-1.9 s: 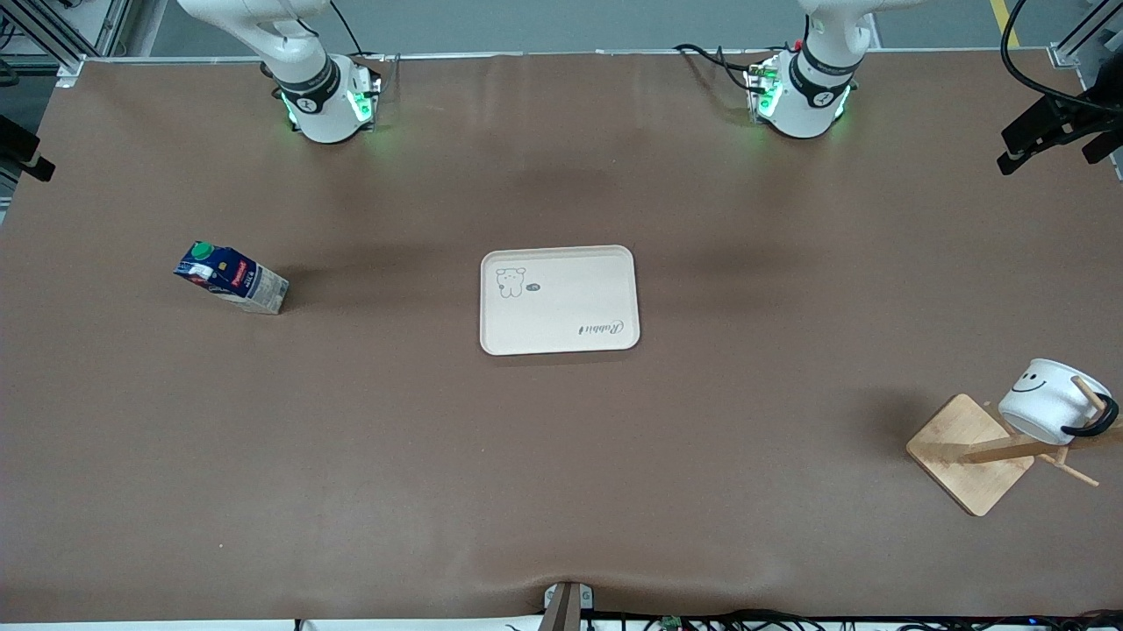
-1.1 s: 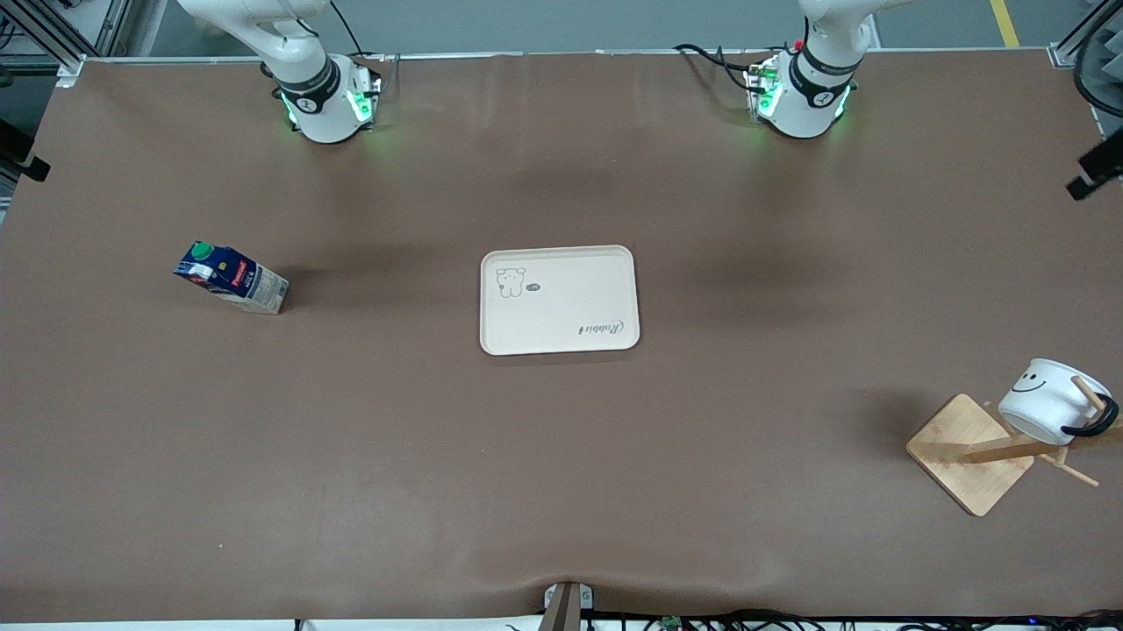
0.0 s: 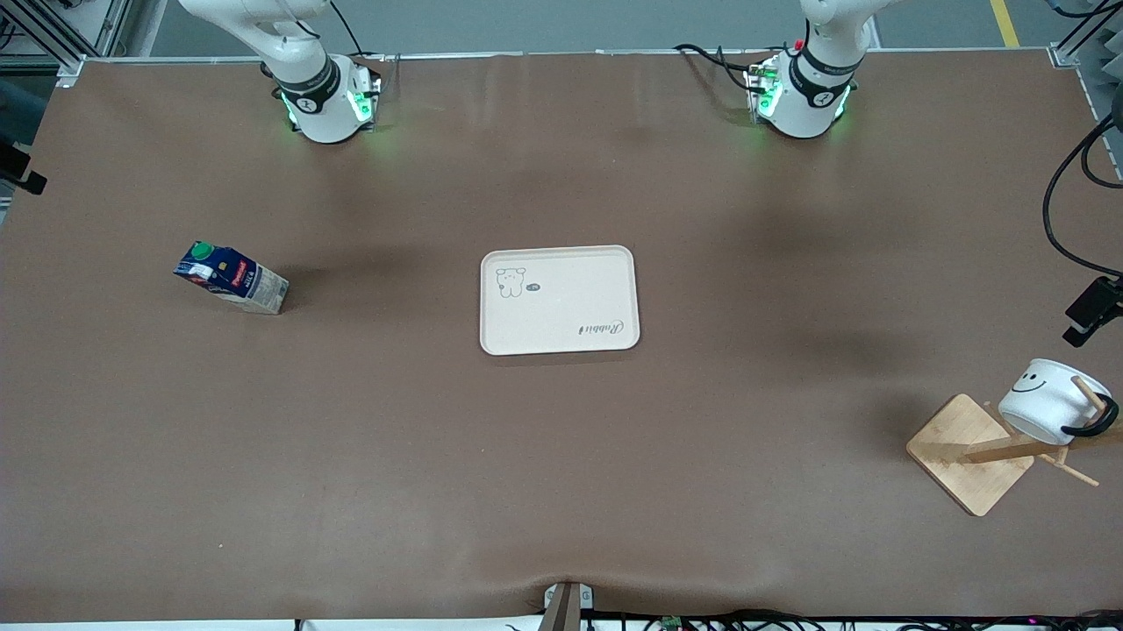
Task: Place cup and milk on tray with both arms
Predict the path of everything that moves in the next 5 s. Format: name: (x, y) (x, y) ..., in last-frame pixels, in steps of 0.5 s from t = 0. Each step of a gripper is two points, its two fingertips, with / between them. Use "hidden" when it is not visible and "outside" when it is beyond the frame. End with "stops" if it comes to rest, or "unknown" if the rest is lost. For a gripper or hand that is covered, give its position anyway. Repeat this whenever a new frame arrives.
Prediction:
white smiley cup: (1055, 401) (1055, 401) (1055, 401) (1055, 401) (1061, 400) (1062, 401) (1024, 400) (926, 377) (805, 355) (683, 332) hidden
robot's left gripper: (1073, 344)/outside (1064, 370)/(1121, 360) (1055, 377)/(1116, 369) (1038, 385)/(1094, 378) (1043, 390)/(1066, 388) (1034, 395)/(1040, 394) (991, 391)/(997, 391) (892, 368)/(897, 368) (782, 341)/(786, 341) (659, 312)/(664, 312) (593, 306)/(598, 305)
robot's right gripper: outside/(40, 187) outside/(41, 192) outside/(49, 201) outside/(60, 216) outside/(61, 226) outside/(66, 238) (18, 243)/(82, 254) (11, 242)/(75, 253) (44, 236)/(102, 247) (64, 234)/(120, 244) (78, 237)/(131, 247)

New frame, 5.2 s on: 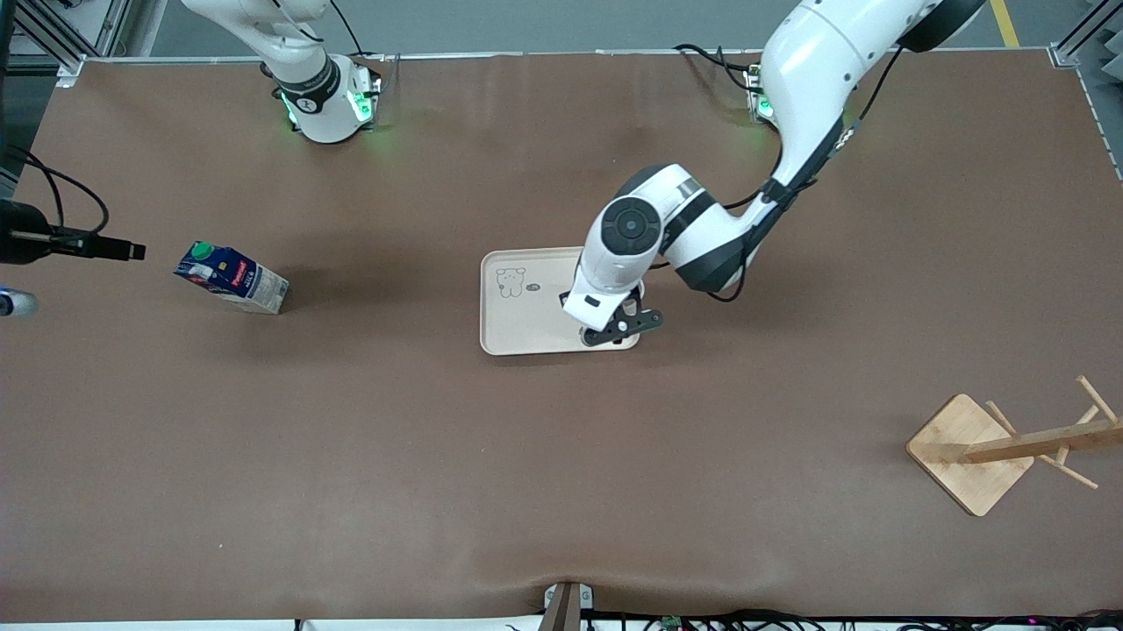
blue and white milk carton: (233, 277) (233, 277) (233, 277) (233, 277) (236, 271) (281, 255) (378, 245) (447, 252) (492, 274) (513, 284) (514, 285)
robot's left gripper: (589, 305)/(593, 304) (578, 295)/(582, 293) (580, 283)/(584, 281) (575, 283)/(591, 275) (581, 302)/(625, 278) (695, 332)/(747, 304) (845, 335)/(905, 308) (911, 311)/(979, 287) (948, 282)/(1019, 255) (943, 275)/(1017, 254) (953, 246)/(1035, 231)
robot's right gripper: (89, 242)/(141, 252) (135, 256)/(181, 265) (164, 257)/(208, 266) (181, 262)/(224, 270) (198, 261)/(229, 267) (213, 236)/(246, 240) (304, 229)/(343, 229) (437, 240)/(476, 236) (495, 272)/(531, 267) (490, 288)/(526, 284) (497, 291)/(532, 287)

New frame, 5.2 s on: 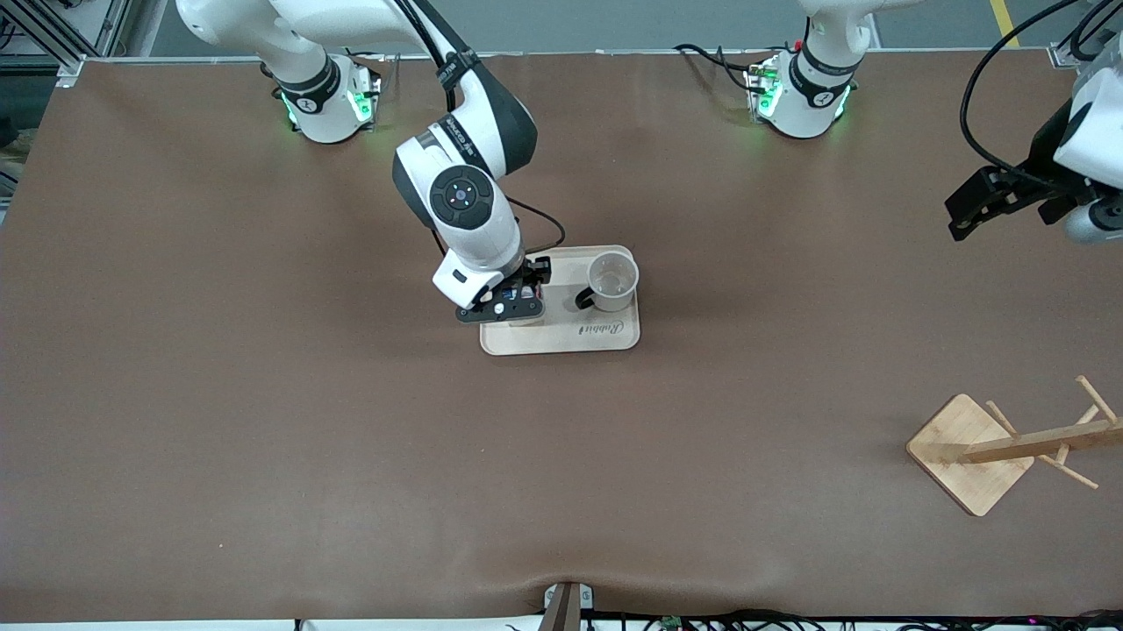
robot's left gripper: (956, 233)/(1038, 218) (969, 202)/(1050, 186) (960, 199)/(1041, 184) (937, 213)/(1015, 201) (924, 220)/(1001, 211) (926, 231)/(1002, 221) (948, 233)/(1020, 220) (967, 222)/(1039, 207) stops
robot's right gripper: (498, 290)/(533, 287) (498, 290)/(533, 287) (486, 285)/(537, 279) (483, 280)/(534, 275) (476, 280)/(529, 276) (421, 277)/(480, 275) (305, 279)/(368, 286) (218, 259)/(288, 265) (128, 251)/(196, 249) (56, 236)/(125, 238) (37, 215)/(105, 214)

